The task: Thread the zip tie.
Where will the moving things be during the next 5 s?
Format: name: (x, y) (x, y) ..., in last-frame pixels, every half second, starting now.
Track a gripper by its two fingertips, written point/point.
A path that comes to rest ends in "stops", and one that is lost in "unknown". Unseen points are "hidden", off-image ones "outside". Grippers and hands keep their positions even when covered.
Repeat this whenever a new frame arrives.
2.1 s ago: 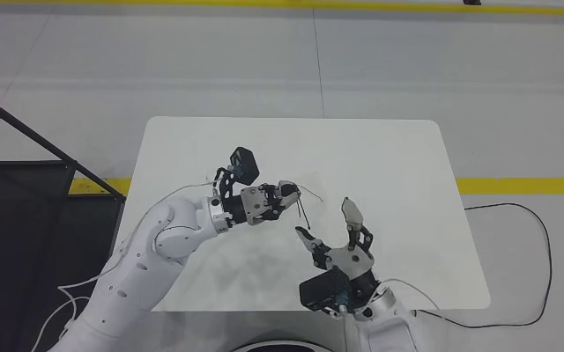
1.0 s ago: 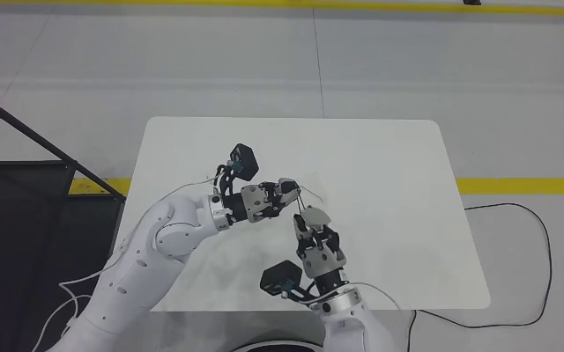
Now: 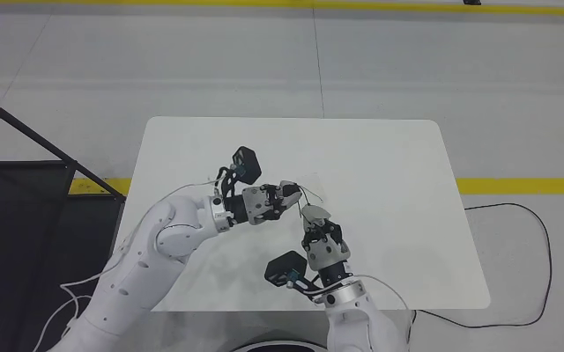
robot's right gripper: (306, 205)/(306, 204) (302, 208)/(302, 208) (300, 207)/(301, 207) (301, 209)/(301, 209) (305, 203)/(305, 203) (300, 204)/(300, 204) (302, 200)/(302, 200) (300, 211)/(316, 198) (298, 221)/(314, 206) (296, 241)/(349, 194) (299, 259)/(334, 203)

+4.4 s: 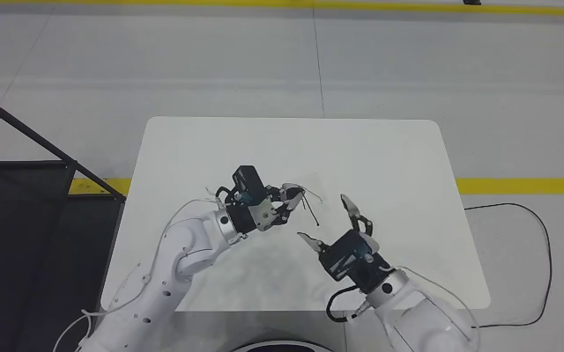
robot's right gripper: (297, 238)/(346, 194) (295, 257)/(338, 202) (300, 255)/(333, 201) (307, 222)/(313, 211) (309, 223)/(314, 214) (306, 224)/(312, 214) (306, 219)/(306, 219) stops

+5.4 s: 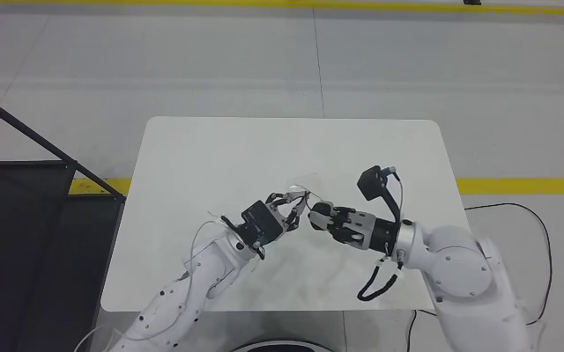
black zip tie: (308, 205) (308, 203) (308, 202) (310, 202) (311, 202) (310, 203) (309, 202) (309, 201) (311, 201) (312, 200) (309, 192)
robot's left gripper: (310, 190)/(310, 191) (311, 186)/(311, 187) (309, 186)/(309, 186) (308, 185)/(308, 185) (307, 184)/(308, 184) (307, 184)/(308, 185) (308, 185)/(308, 186) (308, 185)/(308, 186) (308, 185)/(308, 186) (306, 181)/(306, 182) (303, 172)/(303, 173)
robot's right gripper: (308, 214)/(308, 214) (307, 211)/(307, 210) (309, 213)/(309, 212) (309, 238)/(326, 211) (307, 238)/(324, 211) (311, 220)/(311, 220) (309, 215)/(309, 215) (308, 212)/(308, 212) (305, 208)/(306, 208) (316, 225)/(340, 198) (329, 209)/(356, 187)

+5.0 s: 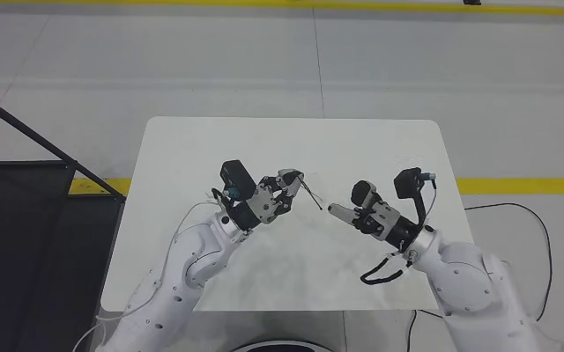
black zip tie: (309, 192) (309, 191) (308, 189) (307, 189) (306, 189) (306, 190) (300, 180) (309, 191) (309, 202) (305, 212) (302, 220)
robot's left gripper: (303, 172)/(303, 173) (306, 175)/(307, 176) (301, 170)/(301, 171) (301, 172)/(302, 172) (302, 172)/(302, 172) (303, 172)/(303, 173) (296, 165)/(308, 185) (271, 162)/(288, 209) (271, 181)/(263, 208) (276, 184)/(260, 200) (285, 194)/(272, 198)
robot's right gripper: (329, 209)/(356, 187) (315, 209)/(341, 187) (312, 210)/(338, 186) (304, 203)/(320, 184) (306, 191)/(309, 187) (306, 191)/(307, 190) (309, 191)/(309, 190) (320, 197)/(320, 196) (330, 217)/(330, 216) (319, 225)/(319, 225) (312, 225)/(312, 225)

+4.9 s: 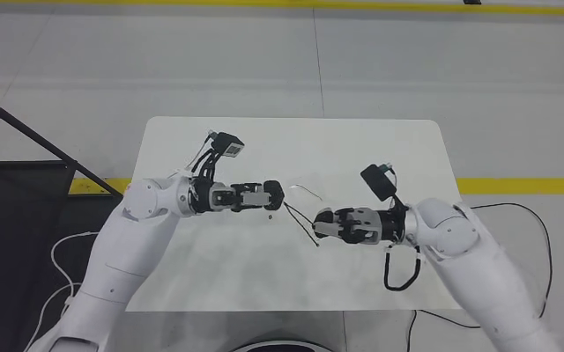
black zip tie: (301, 220) (303, 221) (306, 225) (308, 226) (309, 225) (310, 224) (312, 222) (321, 227) (319, 228) (314, 224) (311, 223)
robot's left gripper: (283, 193)/(266, 199) (288, 196)/(278, 197) (291, 201)/(282, 201) (294, 204)/(287, 205) (295, 207)/(291, 207) (293, 206)/(293, 206) (291, 204)/(291, 204) (288, 199)/(288, 199) (293, 204)/(287, 205) stops
robot's right gripper: (312, 226)/(312, 226) (314, 227)/(314, 227) (316, 231)/(316, 230) (318, 231)/(318, 231) (319, 230)/(319, 230) (319, 230)/(319, 230) (321, 230)/(321, 230) (327, 234)/(327, 233) (328, 237)/(328, 236) (323, 229)/(323, 229) (321, 229)/(320, 229)

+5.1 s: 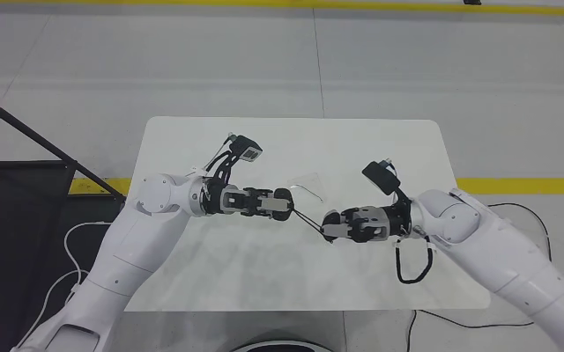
black zip tie: (310, 223) (309, 224) (309, 225) (310, 223) (323, 230) (316, 227) (312, 223) (311, 221) (312, 218) (312, 215) (315, 214)
robot's left gripper: (295, 204)/(288, 205) (295, 205)/(290, 205) (293, 205)/(292, 205) (292, 201)/(292, 201) (287, 195)/(287, 195) (298, 205)/(289, 206) (297, 205)/(289, 206) (293, 205)/(293, 205) (291, 200)/(291, 200) (289, 196)/(288, 196) (285, 194)/(285, 194)
robot's right gripper: (320, 229)/(320, 229) (320, 231)/(320, 231) (320, 231)/(320, 231) (322, 231)/(322, 231) (330, 235)/(330, 235) (326, 237)/(326, 237) (322, 230)/(322, 229) (319, 229)/(319, 229) (324, 229)/(324, 229) (335, 230)/(334, 230) (349, 233)/(348, 232)

